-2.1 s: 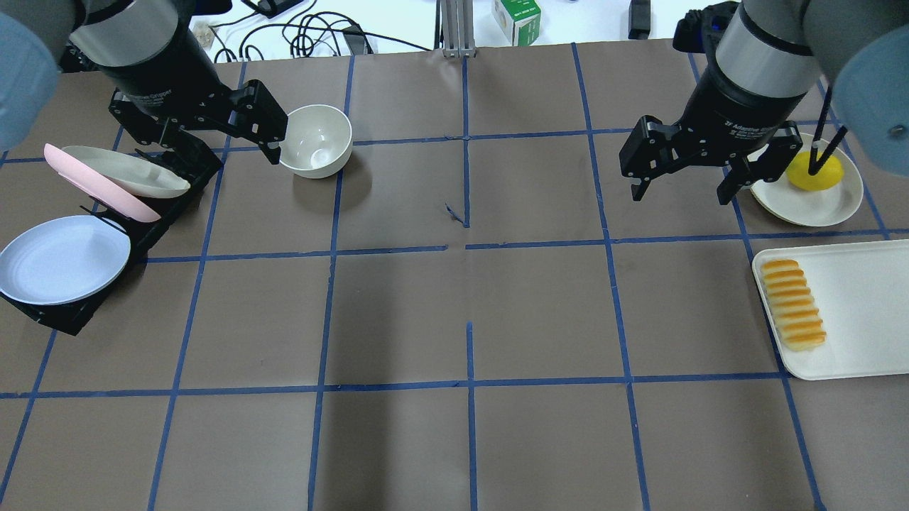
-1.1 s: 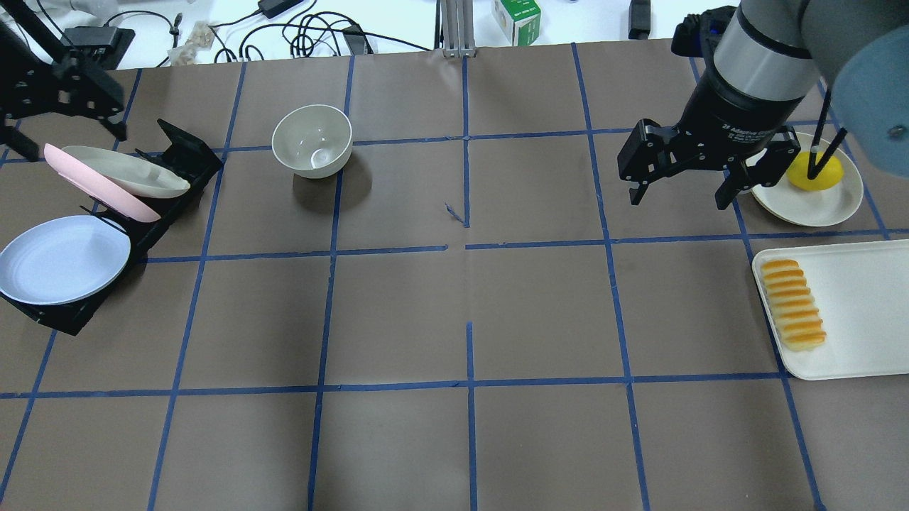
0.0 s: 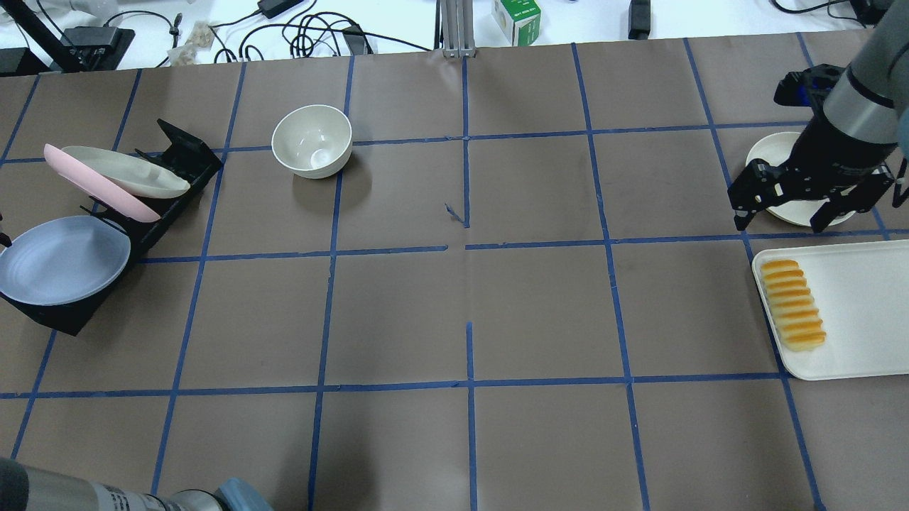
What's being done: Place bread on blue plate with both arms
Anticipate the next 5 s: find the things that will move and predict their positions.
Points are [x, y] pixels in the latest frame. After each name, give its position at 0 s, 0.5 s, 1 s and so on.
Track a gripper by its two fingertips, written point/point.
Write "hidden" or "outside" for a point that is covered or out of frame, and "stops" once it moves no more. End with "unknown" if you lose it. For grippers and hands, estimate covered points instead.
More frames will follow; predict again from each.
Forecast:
blue plate: [63, 260] [63, 260] [63, 260] [63, 260] [63, 260] [63, 262] [50, 265] [33, 268] [100, 261] [236, 244] [354, 244]
ridged golden bread: [793, 304] [793, 304] [793, 304] [793, 304] [793, 304] [793, 304] [798, 302] [805, 300] [803, 283] [794, 253] [734, 239]
robot's left gripper: outside/[5, 243] outside/[21, 258] outside/[27, 269] outside/[23, 279] [5, 292]/[15, 287] [8, 288]/[8, 288] outside outside outside [175, 257]/[175, 257] [328, 252]/[328, 252]
robot's right gripper: [737, 224]/[807, 227] [745, 248]/[810, 248] [776, 260]/[836, 260] [781, 271]/[836, 272] [773, 278]/[827, 279] [772, 283]/[820, 284] [776, 292]/[808, 292] [792, 292]/[797, 293] [814, 269]/[820, 269] [789, 235]/[794, 235] [719, 221]/[724, 221]

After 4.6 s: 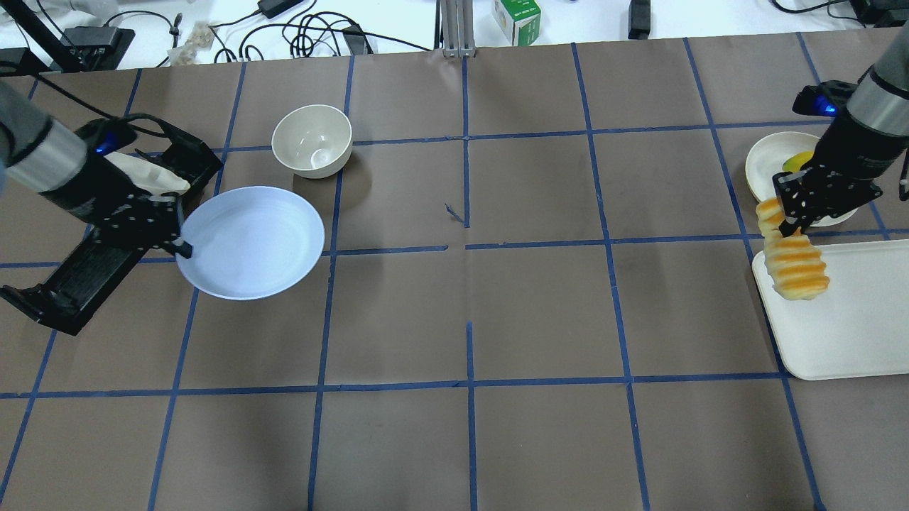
blue plate: [250, 243] [366, 244] [451, 252] [464, 260] stops
ridged golden bread: [793, 250] [727, 238] [666, 229] [595, 232] [514, 247] [474, 261] stops
robot's left gripper: [193, 255]/[193, 255] [341, 252]/[341, 252] [400, 270]/[400, 270] [414, 278]/[427, 271] [359, 220]/[405, 195] [302, 203]/[359, 186] [222, 179]/[294, 173] [208, 156]/[281, 151] stops
robot's right gripper: [782, 233]/[788, 233] [713, 220]/[718, 220] [663, 211]/[668, 212] [588, 210]/[593, 210] [511, 225]/[516, 225] [465, 242]/[470, 242] [462, 249]/[469, 249] [448, 247]/[484, 248] [464, 210]/[518, 214] [557, 181]/[620, 188] [636, 184]/[710, 190]

